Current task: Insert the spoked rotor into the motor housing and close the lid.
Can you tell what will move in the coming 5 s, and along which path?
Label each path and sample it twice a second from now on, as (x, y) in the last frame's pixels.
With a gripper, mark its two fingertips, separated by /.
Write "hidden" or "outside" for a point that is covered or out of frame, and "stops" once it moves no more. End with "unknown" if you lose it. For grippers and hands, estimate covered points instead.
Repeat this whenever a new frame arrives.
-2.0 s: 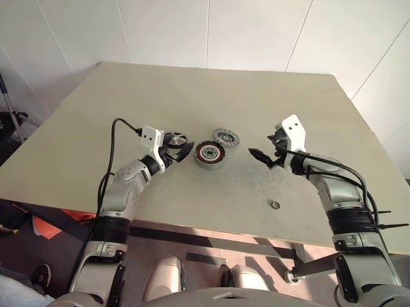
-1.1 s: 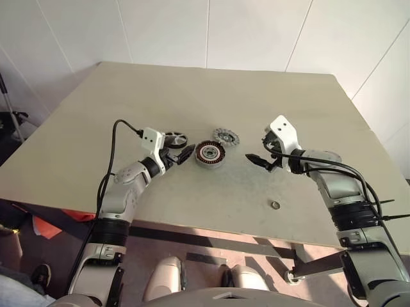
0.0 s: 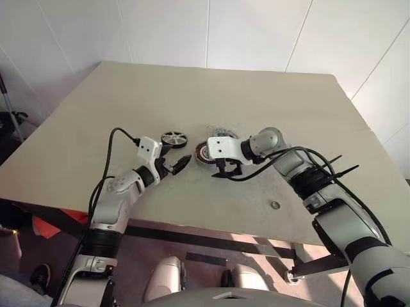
motor housing with copper coils: (210, 155) (210, 155) (211, 155) (210, 154) (209, 155) (212, 154) (231, 158) (245, 164) (249, 168) stops
round grey motor lid: (226, 138) (226, 138) (227, 138) (225, 137) (225, 137) (227, 137) (244, 141) (259, 146) (262, 149) (258, 148) (256, 148)
spoked rotor: (174, 139) (174, 139) (176, 139) (174, 140) (173, 140) (176, 140) (181, 139) (182, 139) (183, 140) (181, 141) (180, 141)
left gripper: (172, 146)/(192, 155) (171, 148)/(190, 157) (172, 148)/(192, 157) (173, 150)/(192, 158) (172, 150)/(191, 159) (173, 150)/(191, 159) (173, 150)/(193, 159) (176, 151)/(195, 160) (176, 151)/(195, 160) (178, 151)/(196, 161) (181, 152)/(199, 162)
right gripper: (211, 176)/(215, 147) (207, 175)/(211, 146) (215, 177)/(217, 148) (214, 177)/(216, 148) (212, 169)/(214, 152) (213, 164)/(215, 153) (232, 171)/(234, 159) (246, 177)/(248, 165) (253, 192)/(257, 168) (265, 196)/(275, 172) (275, 209)/(284, 190)

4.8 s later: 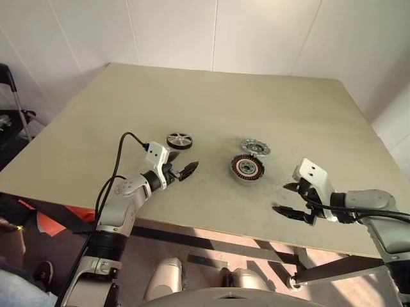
small metal ring: (279, 209) (281, 207) (275, 186) (262, 174) (245, 167) stops
left gripper: (180, 152)/(199, 162) (181, 152)/(199, 162) (181, 152)/(199, 162) (180, 152)/(198, 162) (180, 151)/(198, 161) (180, 151)/(198, 161) (180, 151)/(199, 161) (180, 148)/(192, 151) (179, 141)/(181, 134) (176, 143)/(179, 137) (178, 142)/(180, 138)
right gripper: (272, 207)/(283, 186) (279, 210)/(286, 195) (273, 190)/(277, 180) (260, 177)/(263, 171) (243, 169)/(245, 164) (244, 170)/(248, 162) (244, 168)/(249, 159) (245, 161)/(250, 154) (247, 152)/(252, 146) (250, 148)/(254, 143) (264, 142)/(268, 138)

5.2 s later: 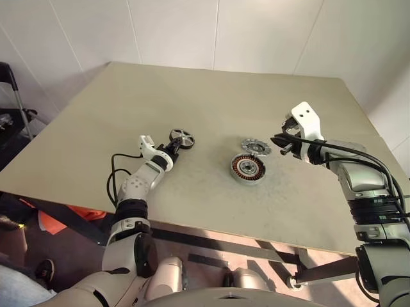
spoked rotor: (182, 139) (232, 140) (249, 161) (250, 161) (248, 165) stops
left gripper: (179, 142)/(181, 138) (226, 145)/(229, 139) (243, 163)/(246, 159) (244, 163)/(247, 157) (237, 162)/(243, 153) (214, 153)/(219, 147) (196, 147)/(200, 142) (193, 153)/(196, 148) (193, 157)/(197, 152) stops
right gripper: (270, 139)/(274, 135) (306, 140)/(309, 136) (311, 145)/(315, 141) (311, 146)/(315, 142) (298, 141)/(302, 137) (269, 140)/(274, 137) (242, 164)/(246, 159) (254, 163)/(258, 155) (260, 190)/(265, 166) (261, 189)/(264, 168) (261, 183)/(261, 173)

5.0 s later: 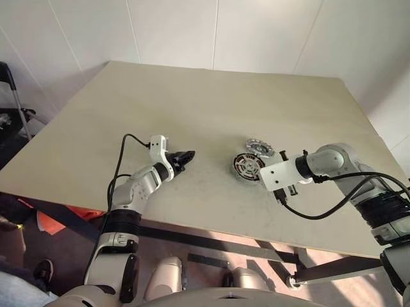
motor housing with copper coils: (249, 168) (252, 168) (243, 169) (234, 167) (226, 165) (222, 164) stops
round grey motor lid: (260, 148) (266, 155) (263, 162) (259, 163) (256, 165) (254, 166) (253, 164) (250, 154) (234, 148) stops
spoked rotor: (249, 166) (253, 165) (243, 167) (234, 165) (226, 163) (222, 162) stops
left gripper: (192, 157)/(195, 152) (192, 157)/(195, 152) (194, 156)/(197, 151) (202, 157)/(206, 151) (209, 158)/(214, 152) (213, 159)/(218, 153) (212, 160)/(217, 154) (210, 161)/(215, 156) (208, 162)/(212, 157) (204, 161)/(208, 155) (204, 161)/(208, 155)
right gripper: (261, 183)/(261, 173) (257, 181)/(259, 172) (248, 178)/(251, 171) (254, 166)/(257, 161) (259, 153)/(262, 150) (264, 160)/(267, 159) (255, 167)/(257, 171) (244, 151)/(247, 153) (225, 144)/(228, 146) (225, 133)/(235, 133) (219, 138)/(237, 134)

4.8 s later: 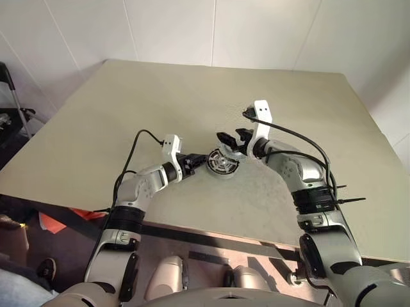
motor housing with copper coils: (222, 164) (222, 164) (223, 164) (223, 166) (223, 169) (224, 171) (226, 175) (227, 177) stops
round grey motor lid: (234, 150) (234, 150) (236, 150) (233, 154) (228, 159) (225, 164) (226, 170) (227, 173) (227, 174) stops
right gripper: (217, 134)/(235, 130) (222, 145)/(240, 140) (225, 147)/(240, 141) (222, 153)/(236, 144) (218, 160)/(230, 147) (215, 165)/(225, 150) (216, 173)/(225, 157) (217, 177)/(225, 160) (218, 178)/(225, 161) stops

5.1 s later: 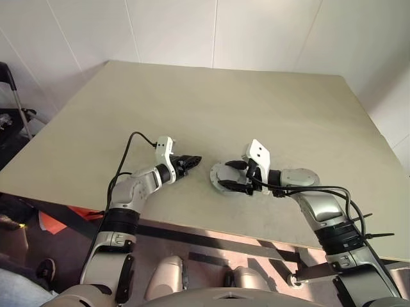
left gripper: (199, 162)/(202, 157) (199, 162)/(202, 157) (198, 163)/(202, 158) (198, 163)/(201, 158) (199, 163)/(203, 157) (206, 160)/(210, 154) (212, 157)/(217, 151) (217, 168)/(222, 163) (216, 172)/(220, 168) stops
right gripper: (218, 182)/(225, 164) (218, 182)/(225, 164) (218, 181)/(225, 163) (219, 181)/(226, 163) (219, 181)/(226, 163) (218, 182)/(226, 163) (218, 183)/(225, 164) (218, 183)/(225, 164) (218, 182)/(225, 164) (224, 157)/(234, 140) (236, 146)/(248, 134)

